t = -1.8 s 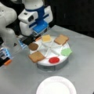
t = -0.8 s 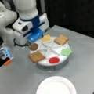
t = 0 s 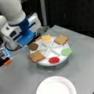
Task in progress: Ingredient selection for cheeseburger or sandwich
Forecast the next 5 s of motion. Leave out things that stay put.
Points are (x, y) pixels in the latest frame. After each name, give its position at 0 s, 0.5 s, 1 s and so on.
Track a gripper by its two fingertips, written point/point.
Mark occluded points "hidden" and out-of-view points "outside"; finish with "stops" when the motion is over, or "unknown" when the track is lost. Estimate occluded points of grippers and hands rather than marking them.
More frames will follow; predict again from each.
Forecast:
gripper: (24, 46)/(34, 37) (24, 50)/(34, 40) (23, 54)/(31, 43) (22, 56)/(28, 45) (25, 58)/(29, 46) (27, 60)/(30, 49) (27, 58)/(29, 47) (28, 60)/(30, 48) (31, 63)/(31, 51) (31, 63)/(32, 52) (32, 63)/(32, 52)

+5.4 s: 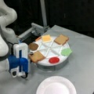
bread slice: (37, 57) (37, 56) (35, 58) (31, 60) (29, 62) (32, 69) (37, 77) (43, 84) (47, 89) (52, 92) (55, 92)
gripper: (33, 61)/(33, 53) (33, 58)/(33, 56) (31, 59)/(31, 58) (27, 61)/(27, 59) (24, 63)/(25, 61) (27, 71)/(27, 68) (32, 81)/(33, 79) (38, 86)/(39, 83) (42, 90)/(43, 87) (47, 92)/(48, 90) outside/(52, 92)

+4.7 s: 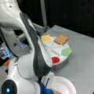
bread slice: (54, 92) (56, 92) (56, 92) (56, 92) (56, 92) (57, 92) stops
gripper: (49, 92)/(50, 91) outside/(53, 92) outside/(53, 92) outside/(54, 92) outside/(55, 92) outside outside/(56, 92) outside/(54, 92) outside/(51, 85) (40, 91)/(48, 77) (39, 78)/(49, 66)

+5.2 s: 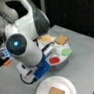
gripper: (38, 70)/(49, 59) (37, 55)/(50, 48) (37, 53)/(49, 46) (41, 49)/(52, 43) (44, 44)/(53, 38) (44, 44)/(53, 38) (44, 46)/(53, 40) (44, 49)/(52, 42) (44, 50)/(52, 43) (44, 51)/(52, 44) (44, 51)/(53, 45)

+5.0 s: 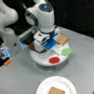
bread slice: (62, 40) (62, 40) (62, 40) (62, 40) (62, 40) (61, 39) (59, 39) (57, 38) (54, 37) (51, 37) (47, 38)
brown burger patty: (33, 47) (33, 47) (33, 47) (33, 47) (33, 47) (33, 48) (33, 49) (32, 51) (33, 53) (35, 56) (37, 58)
yellow cheese slice: hidden hidden hidden hidden hidden hidden hidden (41, 40) (38, 41) (37, 44) (35, 46)
green lettuce leaf: (66, 52) (66, 52) (66, 52) (66, 52) (67, 52) (67, 51) (67, 50) (67, 48) (67, 46) (65, 43) (63, 41)
red tomato slice: (54, 60) (54, 60) (54, 60) (54, 61) (54, 60) (56, 60) (58, 59) (60, 58) (63, 56) (64, 54) (66, 51)
gripper: (44, 51)/(53, 45) (44, 52)/(53, 45) (45, 53)/(54, 47) (46, 53)/(54, 47) (46, 53)/(53, 47) (46, 54)/(53, 47) (47, 54)/(52, 47) (48, 54)/(52, 46) (49, 54)/(51, 46) (51, 54)/(50, 46) (53, 54)/(49, 46)

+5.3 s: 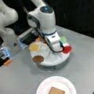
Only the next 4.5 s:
gripper: (54, 53)/(49, 46) (55, 52)/(49, 46) (55, 52)/(49, 46) (55, 52)/(49, 46) (54, 52)/(49, 46) (52, 51)/(49, 44) (50, 48)/(48, 42) (46, 44)/(46, 38) (46, 40)/(51, 34) (44, 41)/(51, 34)

